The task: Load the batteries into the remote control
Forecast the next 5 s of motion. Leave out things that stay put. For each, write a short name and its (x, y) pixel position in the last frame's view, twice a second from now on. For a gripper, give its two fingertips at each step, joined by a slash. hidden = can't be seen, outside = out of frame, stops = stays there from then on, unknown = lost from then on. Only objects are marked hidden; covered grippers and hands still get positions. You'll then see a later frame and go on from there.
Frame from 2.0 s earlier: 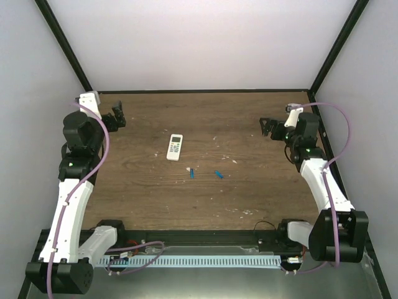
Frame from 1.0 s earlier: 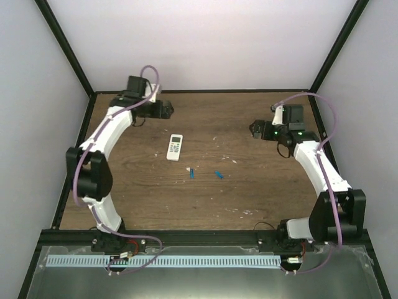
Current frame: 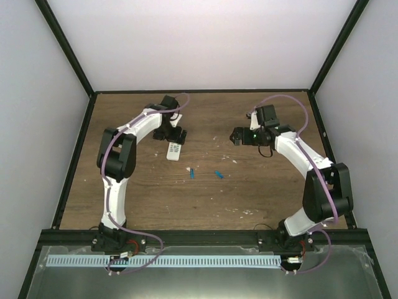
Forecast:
white remote control: (175, 147) (172, 147) (178, 148) (186, 137) (190, 137) (188, 137) (188, 137) (188, 138) (192, 136) (203, 124) (195, 131)
robot's left gripper: (164, 139)/(183, 143) (166, 142)/(180, 146) (176, 144)/(185, 144) (182, 134)/(191, 130) (185, 135)/(194, 130) (184, 135)/(193, 130) (184, 135)/(192, 129) (181, 136)/(189, 131) (163, 133)/(175, 121) (157, 128)/(165, 112) (168, 131)/(173, 117)
robot's right gripper: (232, 137)/(253, 138) (231, 138)/(252, 139) (215, 143)/(232, 143) (191, 151)/(206, 147) (189, 150)/(199, 147) (188, 148)/(195, 145) (189, 147)/(192, 146) (190, 147)/(192, 147) (198, 147)/(200, 146) (210, 132)/(213, 129) (203, 136)/(205, 134)

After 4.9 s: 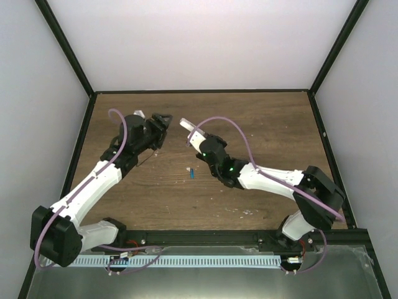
white remote control: (196, 130) (191, 134) (189, 136) (189, 136) (191, 136) (191, 140) (193, 146) stops
white battery cover: hidden hidden (198, 142) (199, 142) (200, 142) (199, 147) (201, 155) (203, 158) stops
robot's left gripper: (167, 130)/(172, 116) (174, 133)/(180, 122) (176, 132)/(179, 125) (178, 130)/(179, 127) (179, 128)/(181, 126) (183, 131)/(185, 129) (184, 138)/(186, 137) (188, 137)/(189, 137) stops
robot's right gripper: (204, 136)/(206, 133) (199, 138)/(201, 136) (198, 141)/(200, 139) (198, 140)/(199, 137) (193, 143)/(204, 129) (190, 158)/(207, 137) (201, 156)/(217, 134) (200, 167)/(213, 145) (200, 164)/(213, 145) (202, 162)/(210, 149) (202, 163)/(209, 152)

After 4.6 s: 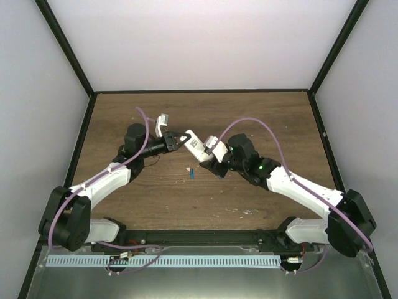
white remote control: (197, 147) (196, 147) (195, 147) (193, 145) (192, 145) (189, 140) (178, 129) (174, 131) (169, 146) (165, 157) (161, 162)
white battery cover: (205, 157) (205, 157) (204, 156) (201, 155) (201, 155) (202, 157) (205, 166) (210, 164) hidden hidden (218, 159)
robot's left gripper: (189, 136)/(190, 136) (189, 137)/(190, 136) (187, 135)/(188, 135) (184, 135)/(186, 134) (183, 134)/(185, 134) (183, 133)/(185, 133) (171, 117)/(173, 116) (166, 125)/(168, 124) (161, 145)/(163, 145) (159, 147)/(161, 147) (151, 157)/(152, 156)
robot's right gripper: (202, 162)/(209, 150) (202, 163)/(209, 152) (200, 162)/(207, 151) (198, 162)/(204, 151) (198, 162)/(204, 152) (197, 161)/(204, 150) (203, 172)/(209, 162) (211, 167)/(219, 160) (215, 161)/(224, 155) (214, 163)/(227, 156) (196, 157)/(209, 152)

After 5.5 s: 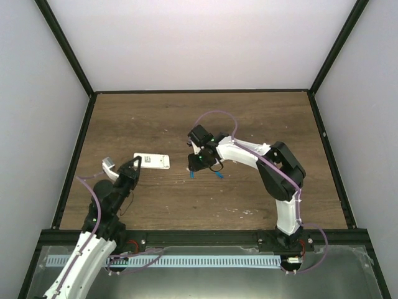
white remote control: (152, 161) (152, 162) (152, 162) (153, 159) (154, 153) (157, 147) (159, 145) (158, 144) stops
blue battery: (192, 174) (192, 174) (192, 173) hidden hidden (181, 136) (174, 138) (172, 140) stops
robot's left gripper: (140, 159)/(141, 158) (141, 161)/(141, 159) (141, 161)/(141, 159) (141, 158)/(141, 156) (144, 152)/(143, 150) (145, 145)/(145, 144) (147, 144)/(146, 142) (146, 143)/(145, 142) stops
robot's right gripper: (190, 168)/(198, 165) (189, 172)/(196, 169) (189, 172)/(193, 170) (194, 172)/(195, 172) (190, 134)/(191, 133) (179, 133)/(180, 133) (172, 135)/(173, 134) stops

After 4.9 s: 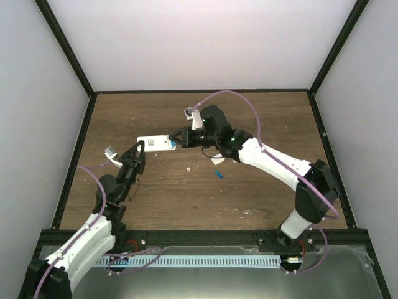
robot's right gripper: (172, 136)/(173, 136) (172, 136)/(172, 136) (171, 134)/(172, 134) (171, 135)/(171, 135) (170, 133)/(171, 133) (170, 133)/(171, 133) (168, 135)/(169, 135) (167, 136)/(169, 136) (167, 135)/(171, 135) (167, 130)/(176, 129) (170, 126)/(179, 129)

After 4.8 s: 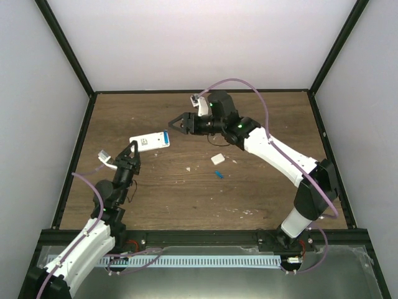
robot's right gripper: (170, 124)/(181, 126) (165, 130)/(173, 134) (164, 131)/(171, 136) (164, 131)/(168, 136) (165, 132)/(168, 137) (166, 130)/(169, 135) (166, 129)/(168, 133) (167, 131)/(168, 133) (168, 134)/(170, 136) stops

